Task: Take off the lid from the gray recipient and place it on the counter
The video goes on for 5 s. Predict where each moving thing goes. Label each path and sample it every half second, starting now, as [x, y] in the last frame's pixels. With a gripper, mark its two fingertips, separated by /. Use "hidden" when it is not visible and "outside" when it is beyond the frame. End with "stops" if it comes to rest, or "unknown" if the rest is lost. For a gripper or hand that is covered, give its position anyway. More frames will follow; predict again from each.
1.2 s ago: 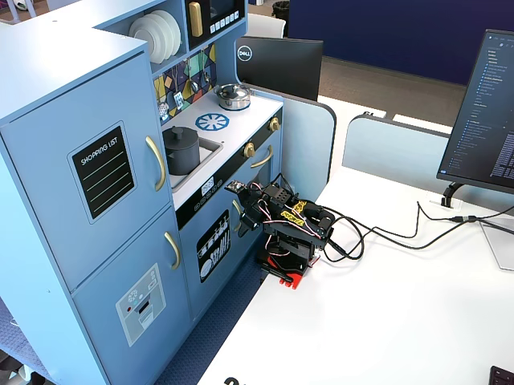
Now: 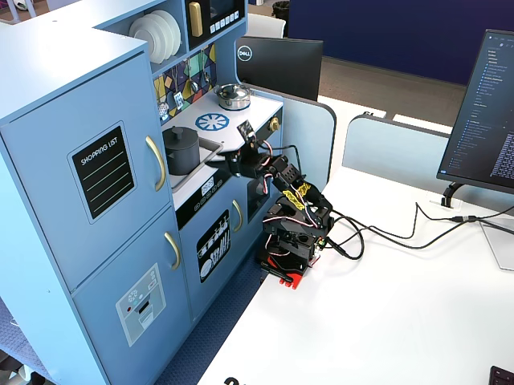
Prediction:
round gray pot lid: [179, 137] [179, 137] [179, 137] [179, 137] [178, 128] [202, 124] [225, 119] [224, 125] [224, 130] stops
black robot gripper: [205, 163]/[216, 154] [189, 151]/[202, 140] [175, 141]/[188, 130] [168, 138]/[172, 132] [172, 126]/[175, 120] [196, 122]/[200, 118] [220, 117]/[226, 115] [220, 123]/[226, 120] [220, 128]/[227, 124] [218, 130]/[232, 124] [225, 165]/[235, 161]

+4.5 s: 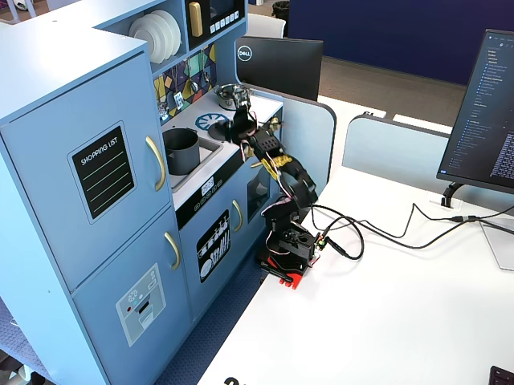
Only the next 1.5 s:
black robot gripper: [218, 130]/[232, 124] [225, 165]/[235, 161] [232, 201]/[237, 198] [239, 237]/[240, 234]

